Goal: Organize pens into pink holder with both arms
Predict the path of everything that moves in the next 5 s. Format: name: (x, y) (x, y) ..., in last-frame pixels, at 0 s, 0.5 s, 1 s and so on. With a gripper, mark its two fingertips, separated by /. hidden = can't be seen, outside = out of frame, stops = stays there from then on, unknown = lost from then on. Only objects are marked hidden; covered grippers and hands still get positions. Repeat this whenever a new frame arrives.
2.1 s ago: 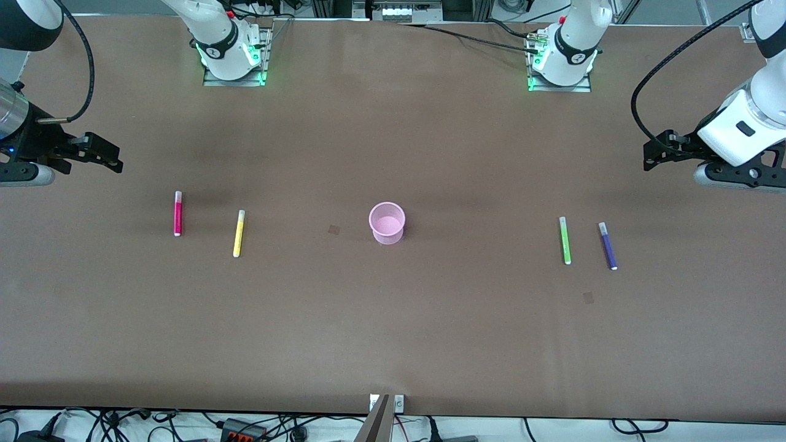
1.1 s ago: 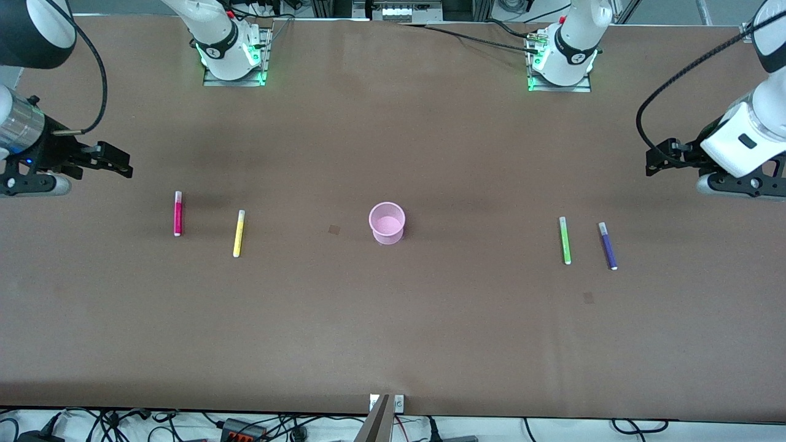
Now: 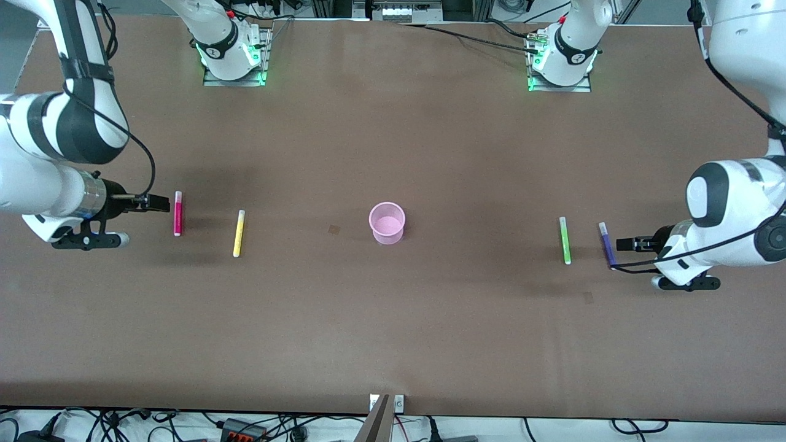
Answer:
pink pen: (178, 214) (178, 214) (178, 214) (178, 214) (178, 214) (178, 214) (174, 214) (168, 214) (187, 213) (243, 217) (257, 226)
purple pen: (608, 246) (608, 246) (608, 246) (609, 245) (613, 243) (618, 241) (559, 230) (477, 216) (407, 207) (378, 210) (382, 215)
robot's left gripper: (619, 245)/(654, 245) (609, 256)/(640, 253) (603, 261)/(625, 258) (603, 261)/(619, 258) (609, 260)/(615, 259) (617, 259)/(623, 259) (574, 248)/(580, 250) (464, 207)/(469, 213) (393, 198)/(393, 206) (367, 207)/(366, 214) (371, 207)/(369, 213)
robot's right gripper: (128, 209)/(166, 208) (144, 228)/(179, 228) (155, 232)/(187, 232) (160, 230)/(187, 228) (167, 229)/(185, 227) (168, 227)/(184, 226) (172, 225)/(180, 224) (164, 229)/(170, 228) (183, 227)/(189, 224) (247, 224)/(252, 220) (259, 237)/(264, 232)

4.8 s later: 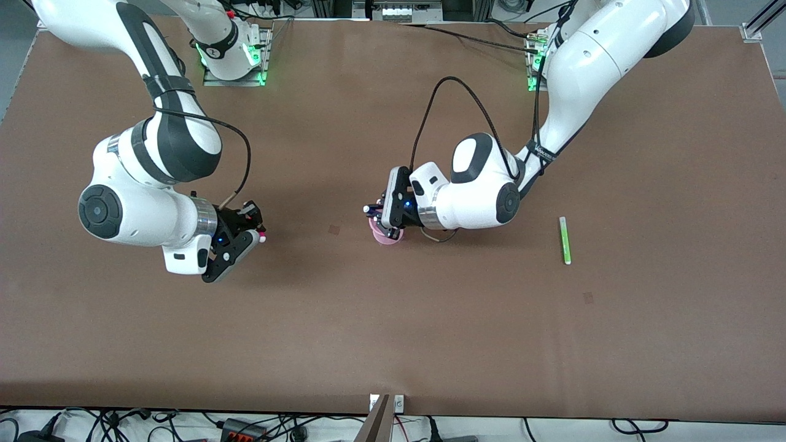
pink pen: (255, 226) (260, 225) (264, 225) (289, 218) (344, 210) (382, 214) (394, 220) stops
robot's left gripper: (370, 208)/(369, 215) (373, 207)/(372, 214) (378, 200)/(373, 224) (407, 178)/(401, 216) (479, 173)/(487, 211) (546, 176)/(577, 207) (631, 195)/(680, 213) (654, 180)/(707, 184) (647, 166)/(697, 169) stops
robot's right gripper: (256, 234)/(261, 229) (267, 236)/(271, 231) (268, 236)/(273, 231) (286, 230)/(291, 224) (344, 220)/(348, 214) (391, 220)/(394, 213) (408, 228)/(410, 221) (409, 225)/(412, 218) (410, 221)/(412, 215) stops

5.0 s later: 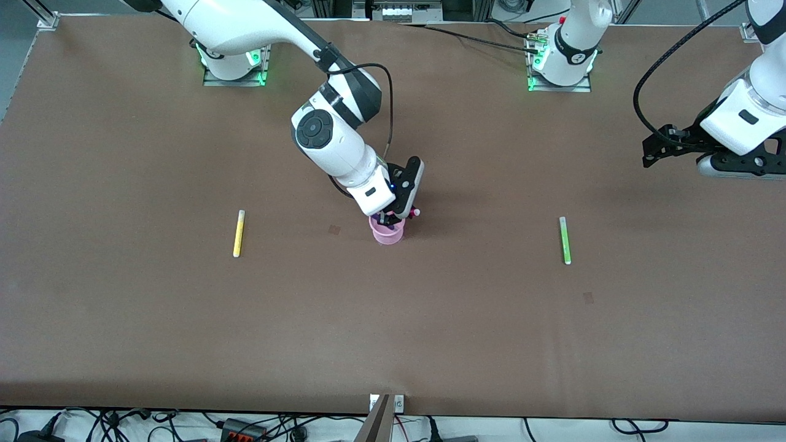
robot's right gripper: (408, 217)/(411, 211) (406, 218)/(408, 212) (402, 222)/(404, 216) (401, 223)/(403, 216) (399, 221)/(402, 215) (397, 224)/(402, 210) (394, 230)/(406, 197) (355, 220)/(379, 187) (278, 227)/(312, 206) (206, 220)/(243, 210) (132, 216)/(177, 211)

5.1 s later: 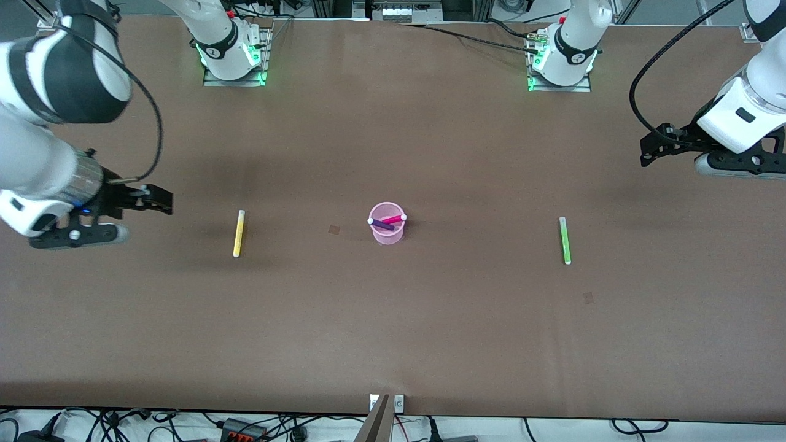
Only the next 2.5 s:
robot's right gripper: (122, 215)/(168, 210) (80, 204)/(129, 203) (51, 195)/(102, 197) (54, 171)/(103, 173) (62, 149)/(110, 150) (64, 148)/(112, 148)

